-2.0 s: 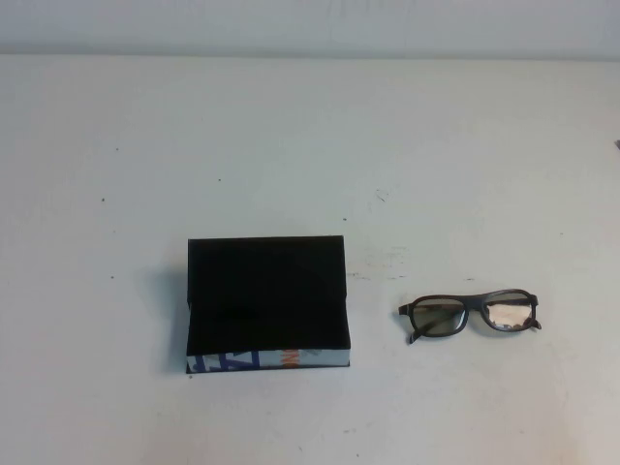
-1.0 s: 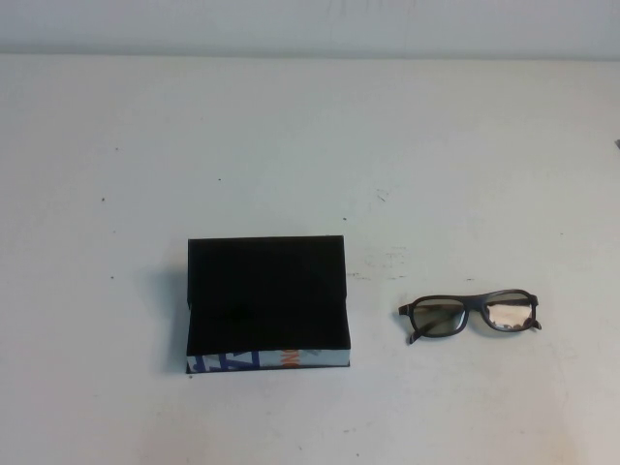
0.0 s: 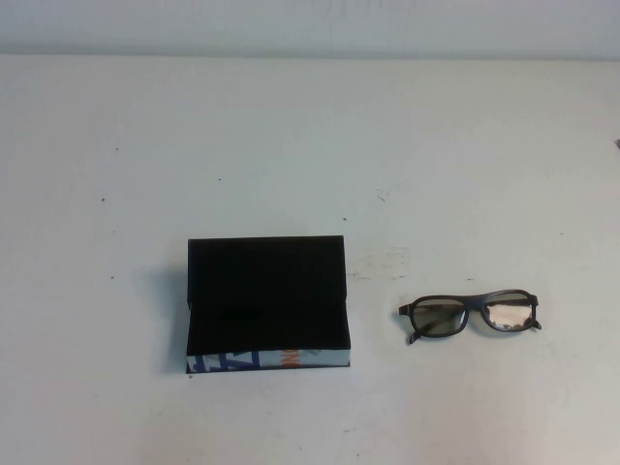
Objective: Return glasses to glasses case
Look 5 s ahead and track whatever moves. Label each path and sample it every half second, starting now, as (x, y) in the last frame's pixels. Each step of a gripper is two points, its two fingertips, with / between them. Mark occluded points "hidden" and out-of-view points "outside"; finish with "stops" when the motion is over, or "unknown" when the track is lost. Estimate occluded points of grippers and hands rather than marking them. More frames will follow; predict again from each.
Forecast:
dark-framed glasses: (470, 314) (470, 314) (470, 314) (471, 317) (473, 322) (475, 327) (486, 324) (403, 319) (325, 323) (294, 330) (275, 334)
robot's right gripper: outside (597, 409)/(597, 409) (513, 361)/(514, 348) (487, 330)/(481, 294) (481, 334)/(473, 299) (480, 332)/(474, 306) (489, 329)/(489, 327) (443, 311)/(442, 309) (291, 312)/(291, 310) (280, 332)/(279, 330) (282, 330)/(282, 329)

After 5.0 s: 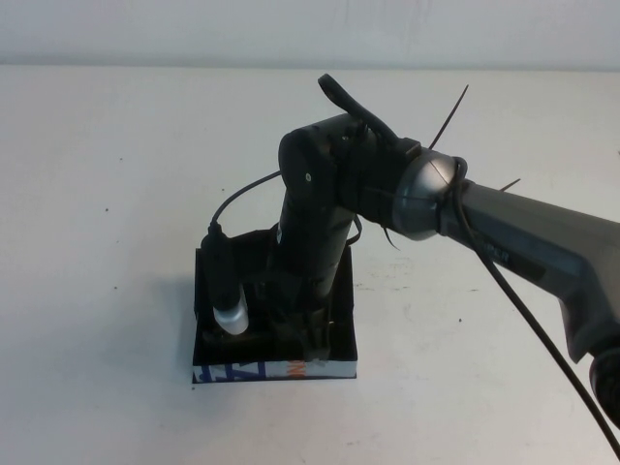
robot's left gripper: outside outside outside outside outside outside (163, 392)/(163, 392) (231, 376)/(231, 376) (244, 379)/(244, 379) (243, 371)/(243, 371) (243, 372)/(243, 372)
robot's right gripper: (282, 330)/(282, 329) (284, 338)/(280, 320) (293, 287)/(292, 267) (285, 253)/(285, 253) (283, 258)/(283, 257) (295, 232)/(295, 232) (299, 233)/(299, 233) (330, 191)/(330, 191) (305, 205)/(306, 205) (286, 209)/(286, 209) (284, 237)/(285, 237)

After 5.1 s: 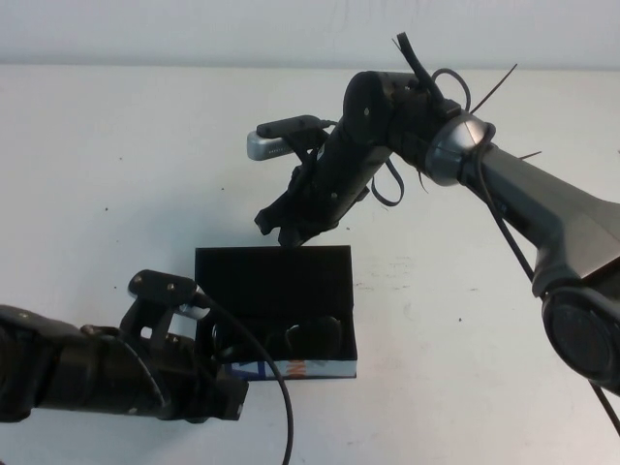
dark-framed glasses: (277, 338) (270, 341) (261, 340) (259, 332) hidden hidden hidden hidden hidden hidden hidden
black glasses case: (274, 313) (269, 315) (258, 317) (255, 324) stops
robot's left gripper: (243, 379)/(243, 379) (249, 366)/(249, 366) (253, 376)/(253, 376) (254, 373)/(254, 373) (247, 361)/(247, 361) (231, 328)/(231, 328) (56, 290)/(56, 291) outside outside stops
robot's right gripper: (285, 238)/(285, 238) (288, 251)/(288, 250) (259, 252)/(259, 252) (247, 293)/(247, 293) (248, 318)/(248, 318) (254, 314)/(254, 313) (292, 216)/(292, 216) (482, 320)/(482, 320) outside outside outside

